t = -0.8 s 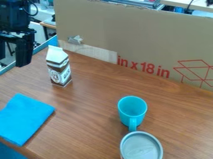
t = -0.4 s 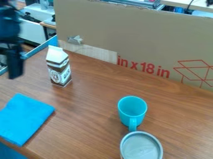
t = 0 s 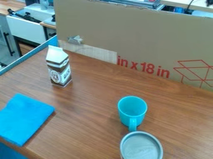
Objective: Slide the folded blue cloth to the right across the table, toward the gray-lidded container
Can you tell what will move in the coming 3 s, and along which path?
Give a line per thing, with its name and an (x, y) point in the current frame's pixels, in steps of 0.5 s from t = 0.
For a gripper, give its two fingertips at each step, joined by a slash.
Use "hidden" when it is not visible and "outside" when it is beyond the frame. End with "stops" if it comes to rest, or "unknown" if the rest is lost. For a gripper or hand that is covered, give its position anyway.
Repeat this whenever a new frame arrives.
folded blue cloth: (21, 119) (21, 119) (21, 119) (27, 125) (38, 135) (49, 144) (63, 151)
black robot gripper: outside outside (14, 129)/(0, 116) (22, 136)/(7, 123) (35, 148)/(19, 134) (47, 158)/(31, 144) (60, 158)/(40, 148)

